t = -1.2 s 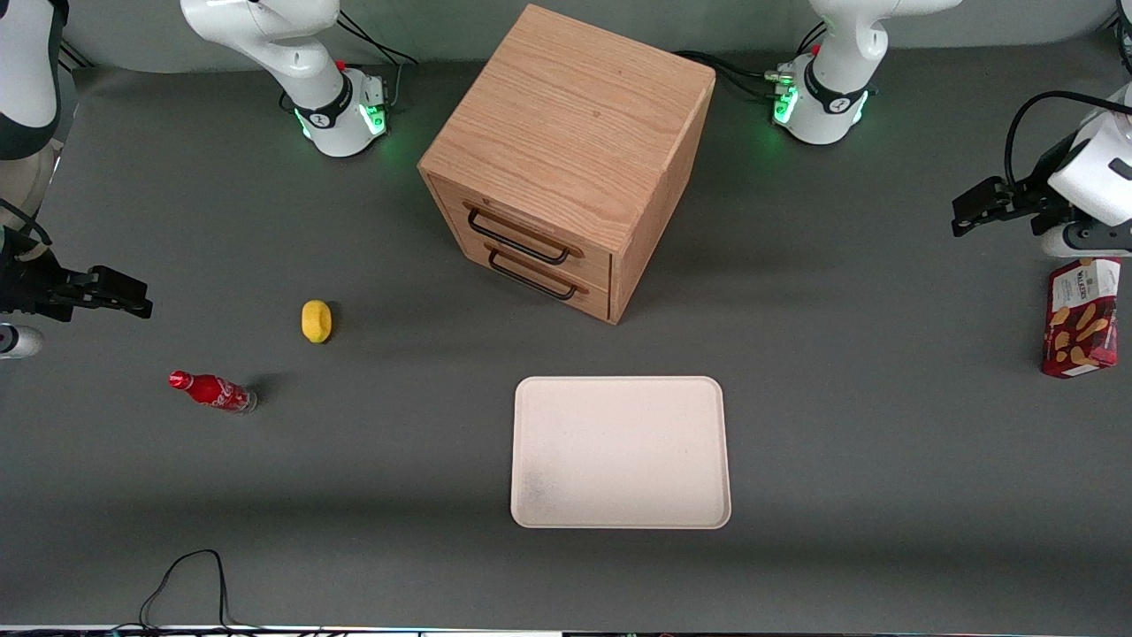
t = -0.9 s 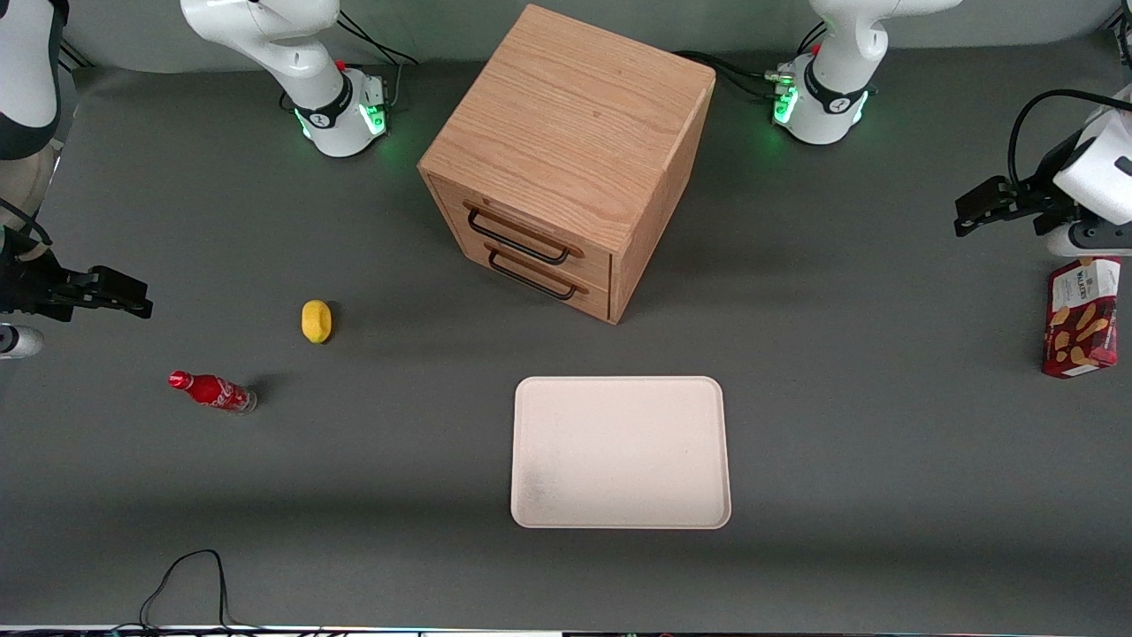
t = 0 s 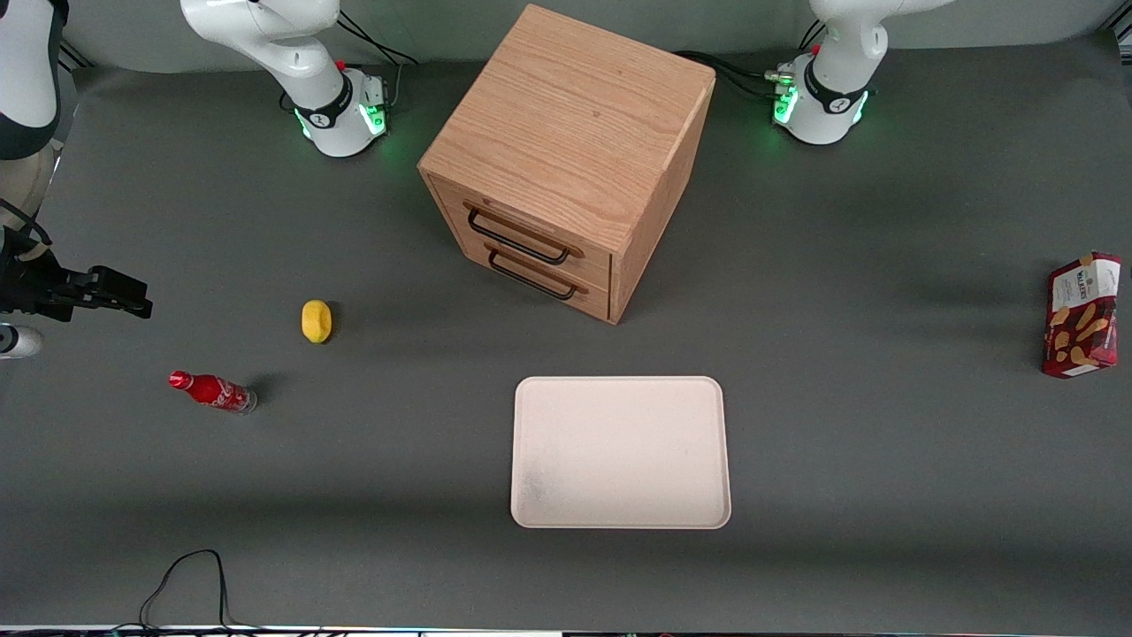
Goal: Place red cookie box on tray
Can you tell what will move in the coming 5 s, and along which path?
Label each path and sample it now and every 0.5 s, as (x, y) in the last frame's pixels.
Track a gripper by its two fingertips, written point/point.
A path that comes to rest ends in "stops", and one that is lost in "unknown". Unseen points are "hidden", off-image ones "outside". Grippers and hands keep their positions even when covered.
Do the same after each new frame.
red cookie box: (1081, 317) (1081, 317) (1081, 317) (1088, 318) (1057, 324) (932, 341) (816, 365) (772, 395) (728, 426) (711, 439) (711, 439)
gripper: outside (1103, 305)/outside (1079, 310)/(1112, 321) (1097, 318)/(1098, 318) (1080, 327)/(1082, 328) (938, 337)/(940, 337) (774, 372)/(776, 372) (720, 427)/(721, 427) (711, 434)/(712, 434) (717, 437)/(718, 436) (688, 444)/(726, 441)

